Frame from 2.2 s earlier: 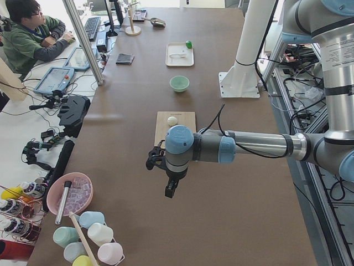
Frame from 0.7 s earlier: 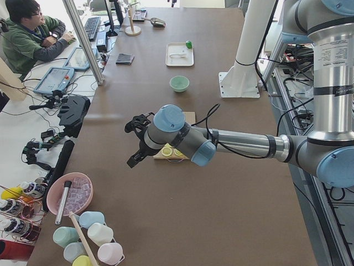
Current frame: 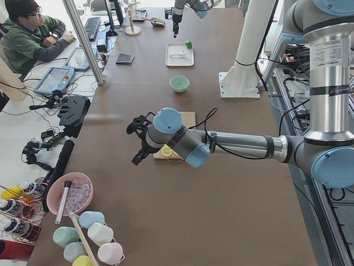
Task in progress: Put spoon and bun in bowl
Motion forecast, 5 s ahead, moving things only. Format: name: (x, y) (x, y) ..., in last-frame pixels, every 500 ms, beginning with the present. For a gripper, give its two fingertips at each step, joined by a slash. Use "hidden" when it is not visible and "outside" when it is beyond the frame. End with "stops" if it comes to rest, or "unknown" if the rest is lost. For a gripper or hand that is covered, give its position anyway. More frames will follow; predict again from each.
white spoon: (179, 55) (179, 55) (179, 55) (179, 55) (179, 55) (177, 57) (176, 61) (177, 71) (178, 77) (179, 83) (178, 82)
robot's left gripper: (137, 161)/(151, 148) (137, 162)/(151, 148) (137, 162)/(151, 148) (137, 162)/(151, 148) (137, 162)/(151, 148) (138, 162)/(151, 148) (138, 161)/(152, 148) (139, 161)/(152, 148) (140, 161)/(153, 148) (140, 160)/(153, 147) (148, 142)/(158, 128)
robot's right gripper: (173, 36)/(172, 30) (176, 52)/(177, 45) (176, 55)/(176, 50) (176, 56)/(176, 51) (176, 56)/(176, 53) (174, 56)/(174, 55) (172, 61)/(173, 59) (173, 72)/(174, 71) (177, 76)/(178, 74) (174, 77)/(178, 73) (166, 66)/(171, 58)

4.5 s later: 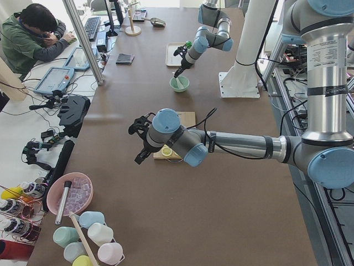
white bun: hidden hidden (172, 121) (172, 121) (173, 112) (176, 100) (178, 89) (179, 85) (180, 86) (181, 86) hidden
robot's left gripper: (140, 160)/(153, 147) (148, 142)/(158, 128) (159, 130)/(167, 118) (167, 124)/(173, 114) (170, 122)/(173, 117) (168, 107)/(169, 106) (173, 87)/(174, 86) (181, 80)/(181, 78) (180, 83)/(183, 73) (175, 90)/(178, 78) (156, 105)/(162, 94)
robot's right gripper: (174, 77)/(178, 73) (166, 66)/(171, 58) (160, 44)/(160, 37) (157, 25)/(156, 20) (158, 22)/(156, 17) (159, 21)/(157, 16) (162, 17)/(159, 12) (162, 17)/(159, 11) (162, 16)/(159, 10) (164, 9)/(162, 3) (172, 4)/outside

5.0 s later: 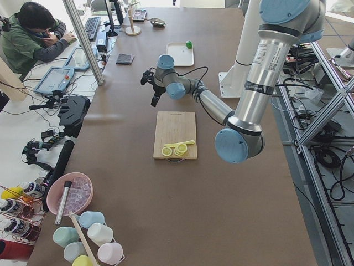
robot's left gripper: (154, 107)/(160, 96) (136, 136)/(146, 124) (144, 165)/(154, 149) (158, 184)/(165, 165) (162, 185)/(168, 167) stops
robot's right gripper: (172, 3)/outside (179, 3)/outside (179, 4)/outside (179, 4)/outside (180, 4)/outside (180, 5)/outside stops

